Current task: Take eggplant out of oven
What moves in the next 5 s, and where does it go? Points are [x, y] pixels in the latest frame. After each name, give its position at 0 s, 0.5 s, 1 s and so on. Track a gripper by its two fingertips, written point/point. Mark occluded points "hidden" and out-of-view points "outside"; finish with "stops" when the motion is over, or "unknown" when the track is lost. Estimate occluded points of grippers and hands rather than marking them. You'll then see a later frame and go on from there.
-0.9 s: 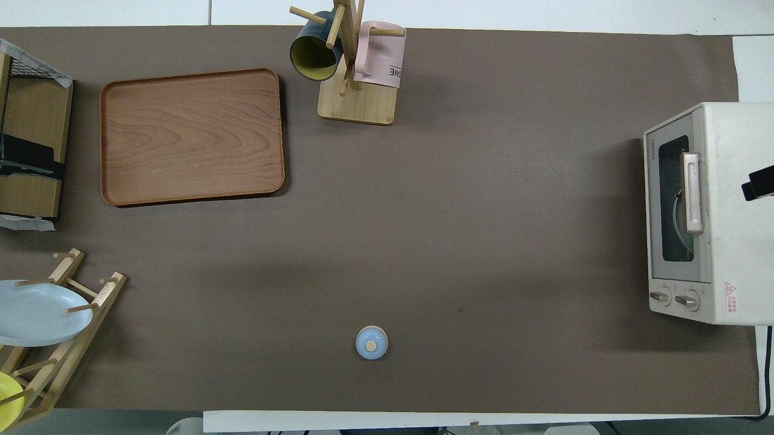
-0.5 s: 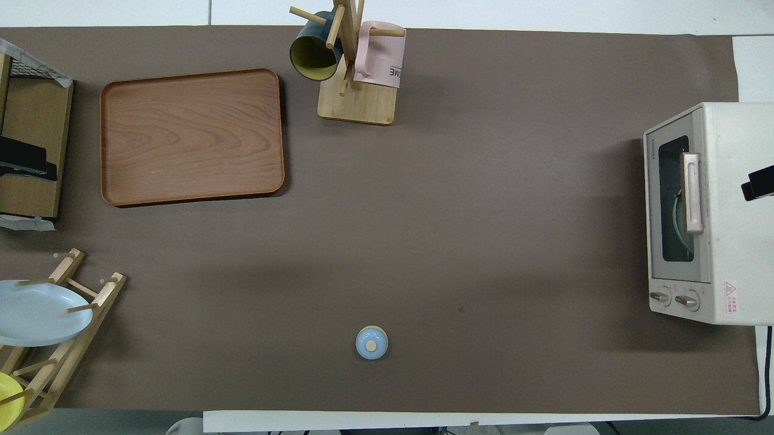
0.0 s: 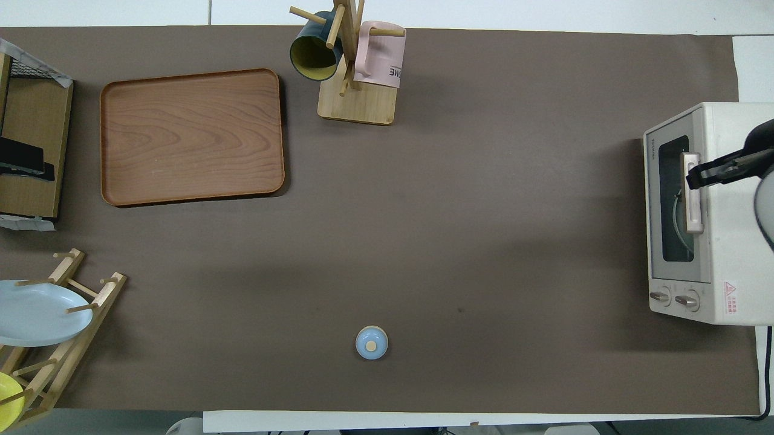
toaster oven door: [677, 196] [677, 196] [662, 196] [630, 200] [610, 205] stops
pale green plate: [711, 219] [711, 219] [704, 219] [686, 220] [671, 220] [671, 220] hidden hidden hidden [383, 213] [383, 213]
robot's left gripper: [44, 173]/outside [44, 173]/outside [44, 173]/outside [44, 173]/outside [44, 173]/outside [44, 173]/outside [44, 173]/outside [44, 173]/outside [44, 173]/outside [59, 191]/outside [301, 205]/[253, 222]
robot's right gripper: [714, 179]/[691, 185] [692, 194]/[692, 194] [668, 197]/[667, 197] [584, 196]/[584, 196] [541, 185]/[537, 186] [632, 207]/[601, 210] [634, 227]/[607, 230] [605, 226]/[603, 226] [441, 216]/[439, 217] [344, 208]/[332, 207] [458, 165]/[443, 165]

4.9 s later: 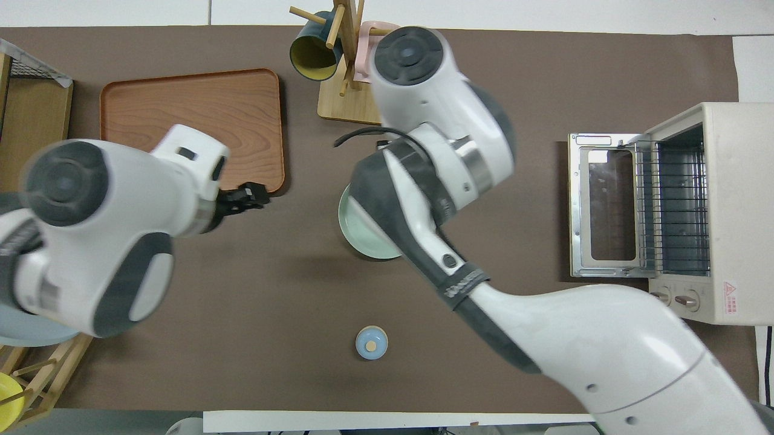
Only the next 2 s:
toaster oven door: [610, 205] [610, 205] [610, 205] [646, 197] [675, 196]
dark eggplant: hidden [387, 203] [392, 202] hidden [191, 130]
robot's left gripper: [275, 203]/[226, 220] [414, 207]/[375, 227] [410, 209]/[393, 217] [356, 175]/[337, 185] [206, 137]/[185, 141]
robot's right gripper: [440, 166]/[423, 166] [530, 191]/[527, 191] [561, 199]/[560, 199] [595, 189]/[594, 189] [711, 183]/[686, 190]

